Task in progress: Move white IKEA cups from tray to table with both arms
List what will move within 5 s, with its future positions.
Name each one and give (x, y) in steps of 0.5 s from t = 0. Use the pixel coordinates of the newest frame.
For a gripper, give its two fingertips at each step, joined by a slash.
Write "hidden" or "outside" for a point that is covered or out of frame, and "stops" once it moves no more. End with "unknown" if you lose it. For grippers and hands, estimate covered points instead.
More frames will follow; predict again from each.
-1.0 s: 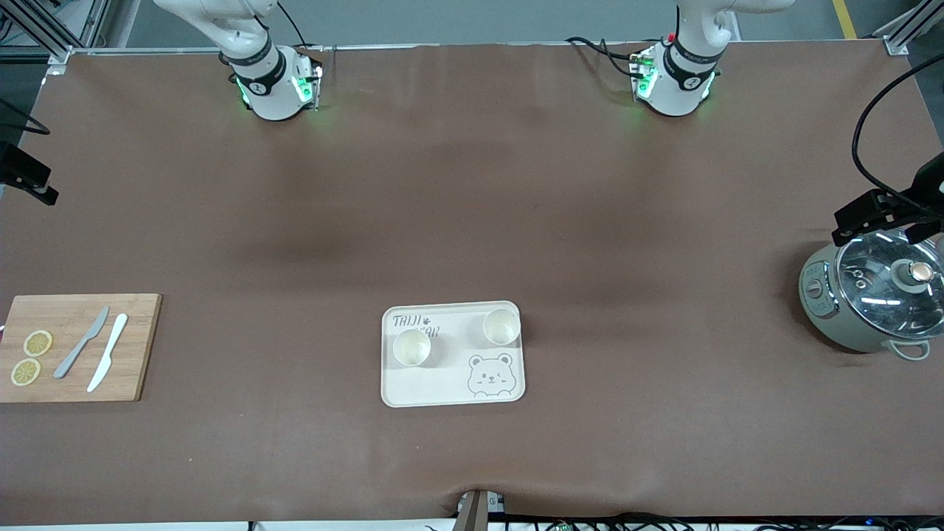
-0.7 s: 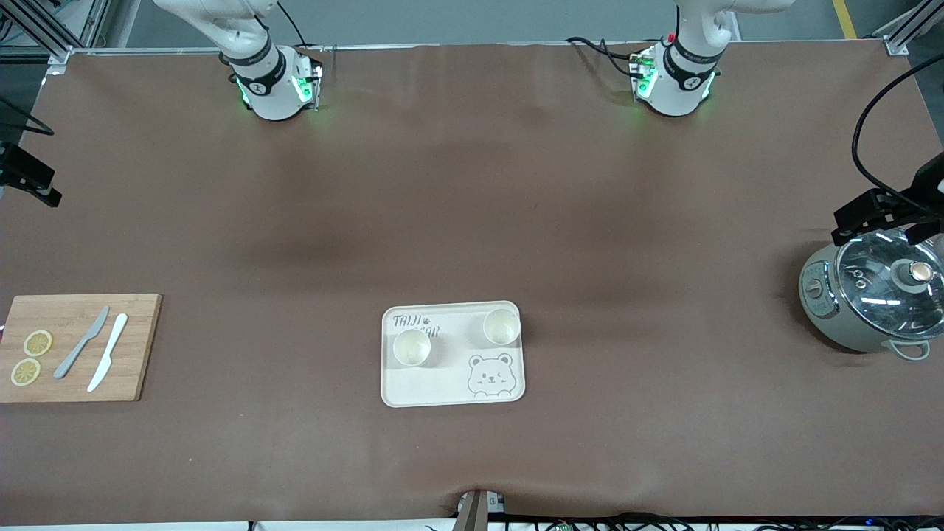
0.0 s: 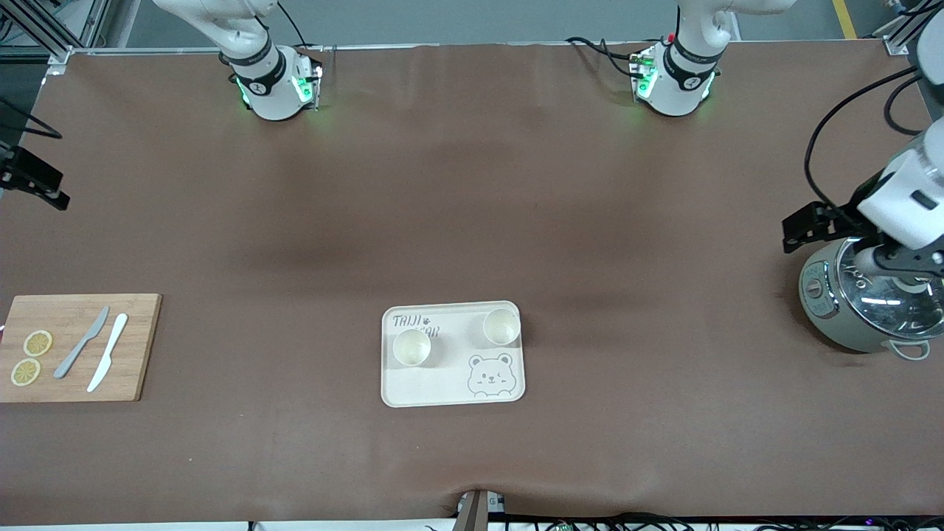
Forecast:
white cup: (411, 347) (411, 347) (411, 347) (411, 347) (411, 347) (411, 347) (411, 347) (411, 347) (411, 349) (410, 351) (344, 345)
robot's left gripper: (787, 248)/(851, 252) (755, 272)/(815, 277) (710, 285)/(764, 288) (624, 288)/(675, 283) (552, 313)/(599, 306) (529, 321)/(573, 315) (509, 332)/(550, 327) (498, 327)/(538, 320) (507, 326)/(530, 323) (511, 326)/(525, 324) (517, 325)/(518, 325)
robot's right gripper: outside/(67, 206) (102, 262)/(160, 262) (208, 321)/(258, 325) (310, 339)/(355, 343) (348, 349)/(391, 353) (362, 353)/(403, 355) (376, 350)/(416, 351) (381, 353)/(414, 353) (397, 354)/(400, 354) (396, 356)/(398, 356) (335, 346)/(336, 346)

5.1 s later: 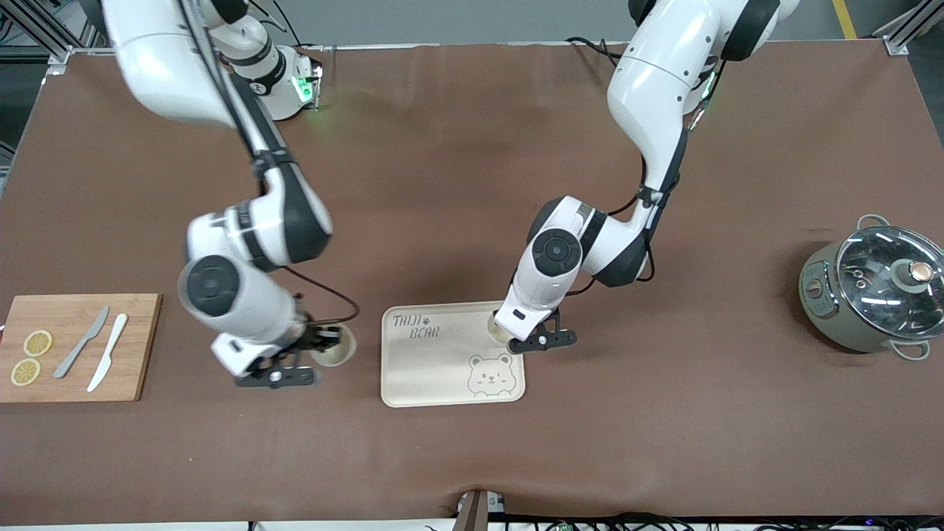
white cup: (335, 344) (239, 358) (222, 370) (224, 379) stops
white cup: (504, 327) (537, 336) (633, 353) (710, 360) (730, 359) stops
robot's left gripper: (517, 327)/(518, 327) (552, 336)/(553, 336) (650, 356)/(651, 356) (723, 361)/(724, 361) (750, 358)/(752, 358) (752, 360)/(754, 360) (737, 365)/(762, 364) (746, 379)/(790, 379) (775, 369)/(825, 367) (786, 307)/(841, 304) (826, 233)/(886, 229)
robot's right gripper: (318, 347)/(319, 347) (226, 364)/(228, 364) (207, 378)/(209, 378) (211, 389)/(213, 388) (219, 392)/(221, 392) (217, 394)/(223, 392) (199, 400)/(235, 386) (191, 396)/(231, 380) (142, 358)/(189, 343) (51, 237)/(112, 226) (52, 190)/(109, 184)

